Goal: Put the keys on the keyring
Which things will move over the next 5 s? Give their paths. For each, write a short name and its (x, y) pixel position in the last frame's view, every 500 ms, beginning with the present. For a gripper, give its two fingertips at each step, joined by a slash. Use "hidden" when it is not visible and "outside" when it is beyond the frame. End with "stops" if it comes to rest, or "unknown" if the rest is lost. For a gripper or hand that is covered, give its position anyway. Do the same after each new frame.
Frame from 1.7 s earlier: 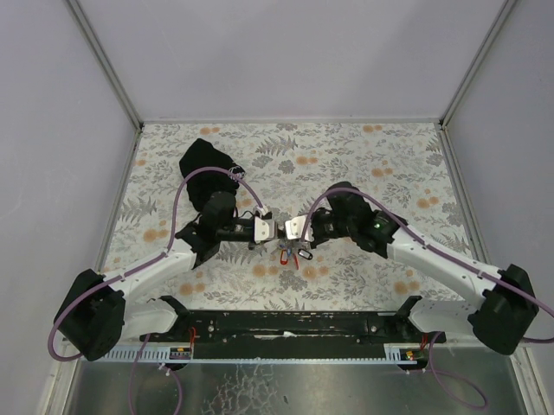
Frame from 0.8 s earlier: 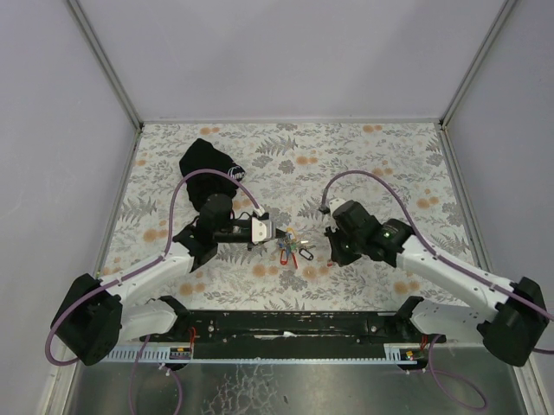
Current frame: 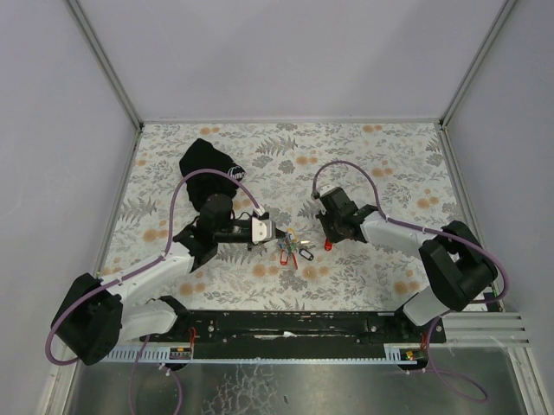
robot's right gripper: (331, 236)/(331, 236) (332, 232)/(332, 232) (325, 220)/(332, 216) (305, 236)/(307, 227) (293, 237)/(294, 229) (289, 236)/(289, 232) stops

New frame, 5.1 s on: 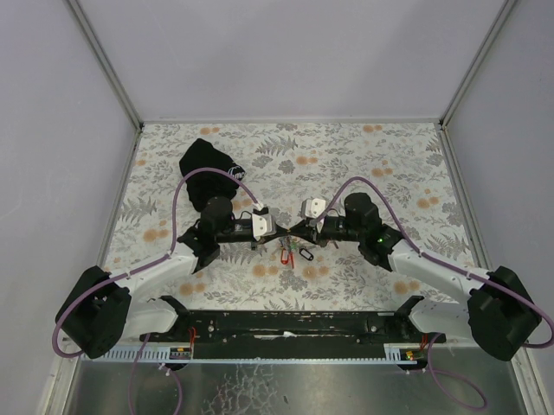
key with red tag: (328, 239) (328, 239) (328, 239) (328, 239) (328, 239) (328, 239) (328, 239) (328, 239) (328, 237) (325, 227) (316, 224)
robot's right gripper: (289, 232)/(290, 230) (301, 224)/(312, 206) (321, 218)/(348, 210) (335, 221)/(351, 221) (335, 225)/(344, 227) (333, 231)/(340, 232) (332, 232)/(336, 232) (332, 231)/(334, 231) (333, 231)/(333, 231) (325, 219)/(325, 219) (321, 215)/(321, 215)

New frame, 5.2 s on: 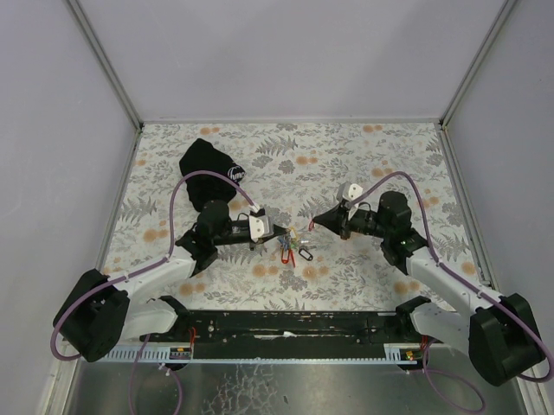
key with red tag: (312, 225) (304, 238) (300, 245) stops
robot's left gripper: (287, 231)/(287, 231) (289, 238)/(289, 238) (290, 242)/(290, 242) stops
robot's right gripper: (313, 219)/(313, 219) (304, 232)/(304, 232) (298, 241)/(298, 241) stops

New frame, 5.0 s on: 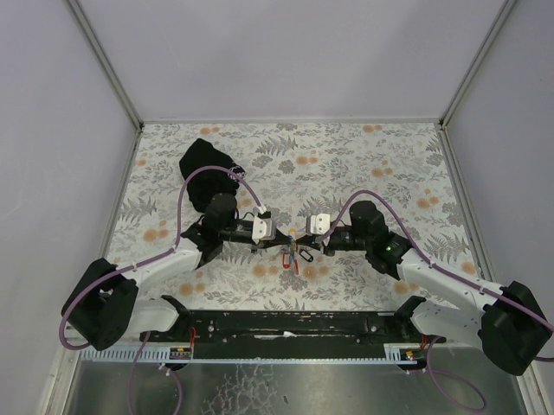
key with red tag: (297, 246) (297, 246) (295, 245) (296, 245) (299, 248) (331, 251) (332, 250) (332, 250) (326, 251) stops
robot's right gripper: (296, 241)/(296, 241) (295, 241)/(295, 241) (294, 240)/(294, 240) (292, 236)/(292, 235) (293, 237)/(294, 234) (305, 232)/(308, 224) (332, 240)/(340, 236) (335, 249)/(341, 247) (325, 255)/(330, 254) (319, 253)/(326, 250) (322, 252)/(328, 248)

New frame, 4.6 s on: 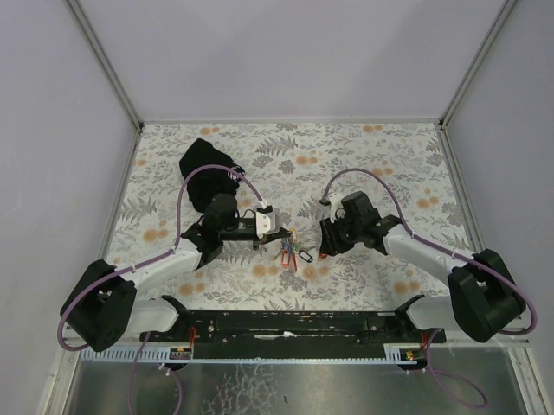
robot's right gripper: (321, 251)/(327, 247) (322, 251)/(328, 247) (322, 256)/(327, 253) (321, 256)/(323, 254) (318, 258)/(320, 257) (317, 260)/(318, 258) (311, 258)/(315, 253) (314, 260)/(318, 256) (316, 255)/(318, 254) (321, 254)/(321, 254) (325, 240)/(325, 240)

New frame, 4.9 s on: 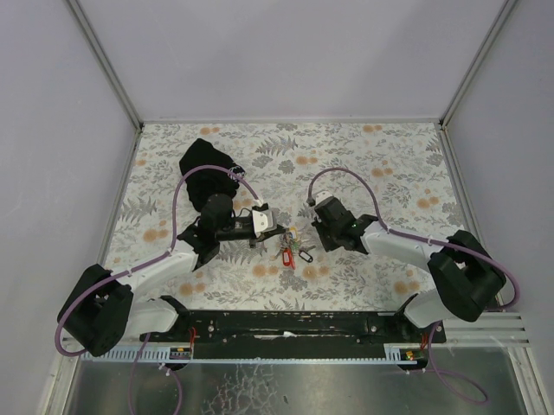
robot's right gripper: (326, 241)/(326, 241) (321, 238)/(321, 238) (333, 234)/(333, 234) (330, 244)/(330, 244) (328, 246)/(328, 246) (325, 242)/(334, 239) (324, 244)/(331, 241) (329, 242)/(333, 241) (337, 241)/(339, 240) stops

